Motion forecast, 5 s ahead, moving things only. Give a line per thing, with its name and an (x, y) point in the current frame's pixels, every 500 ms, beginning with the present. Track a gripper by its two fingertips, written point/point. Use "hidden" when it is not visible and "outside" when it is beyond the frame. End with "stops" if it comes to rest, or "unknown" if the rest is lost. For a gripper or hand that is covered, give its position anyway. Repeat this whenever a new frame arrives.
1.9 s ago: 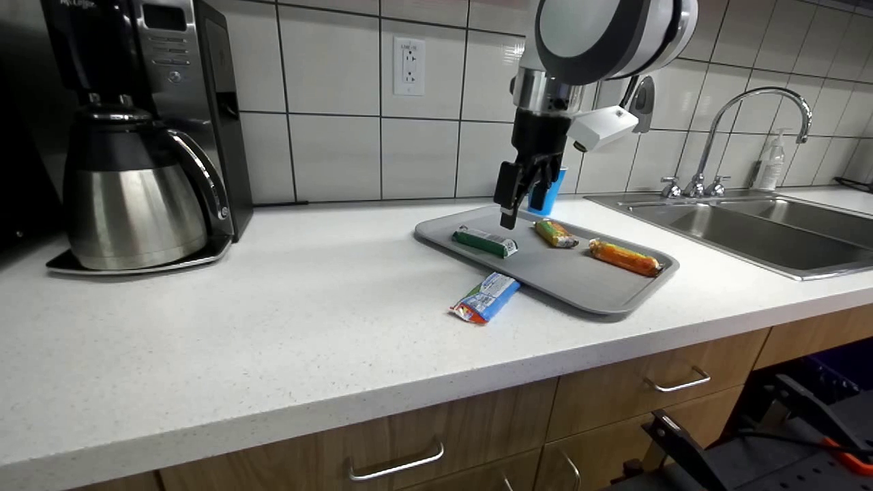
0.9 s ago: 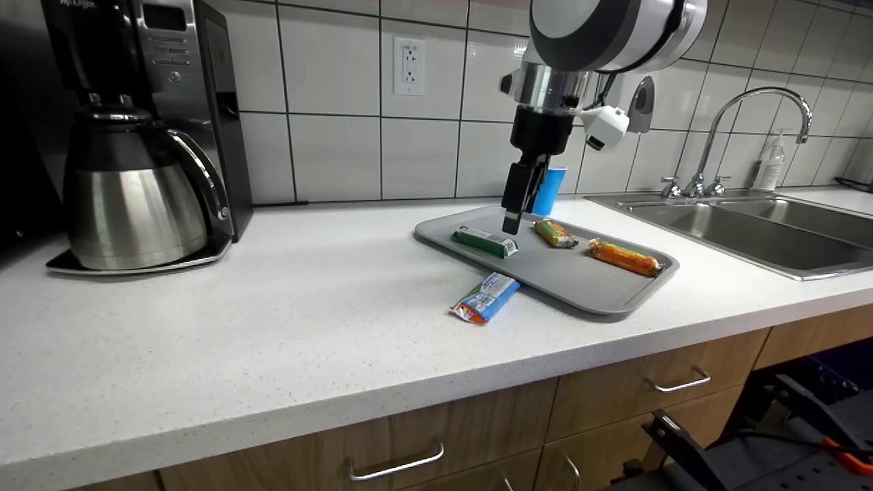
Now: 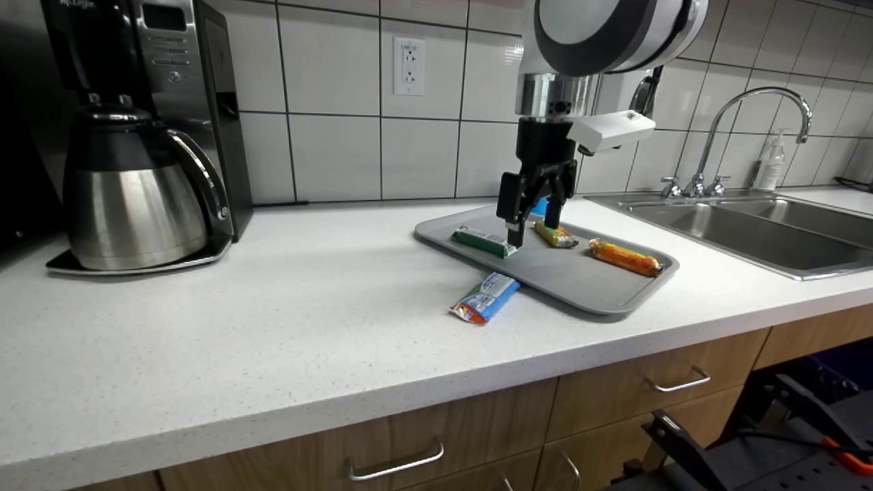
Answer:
gripper: (547, 227)/(517, 244) (534, 243)/(485, 256) (535, 256)/(475, 263) (532, 275)/(468, 278) (526, 281)/(460, 279) (519, 290)/(455, 287) (514, 296)/(452, 293) (514, 297)/(451, 294) (514, 297)/(451, 294) (513, 293)/(452, 288) (512, 300)/(450, 293)

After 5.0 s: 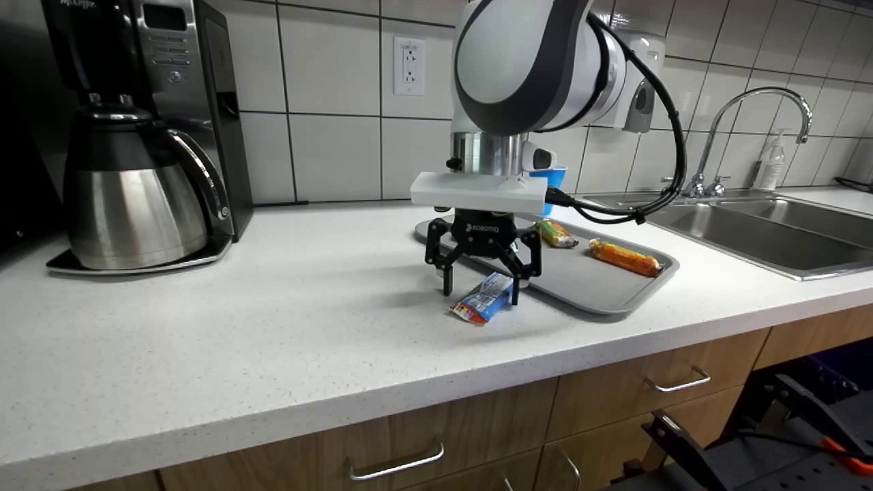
blue snack packet: (486, 297) (485, 297) (476, 297) (477, 283) (478, 269) (488, 254) (514, 242) (538, 240) (556, 246) (563, 261) (560, 267)
gripper: (512, 300)/(450, 293) (511, 301)/(449, 293) (497, 301)/(457, 295) (490, 298)/(463, 294) (488, 279)/(463, 274) (500, 256)/(478, 251) (525, 244)/(506, 239) (549, 245)/(530, 240) (570, 247)/(552, 243) (572, 263)/(555, 258) (573, 271)/(542, 261)

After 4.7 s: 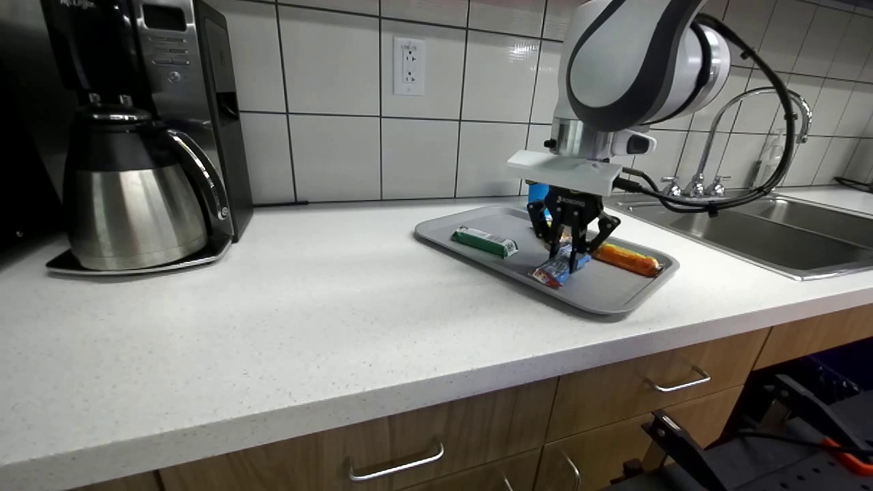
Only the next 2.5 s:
gripper: (570, 270)/(553, 265) (577, 269)/(536, 257) (573, 260)/(523, 243) (563, 238)/(511, 222) (552, 220)/(496, 208) (553, 212)/(493, 204)

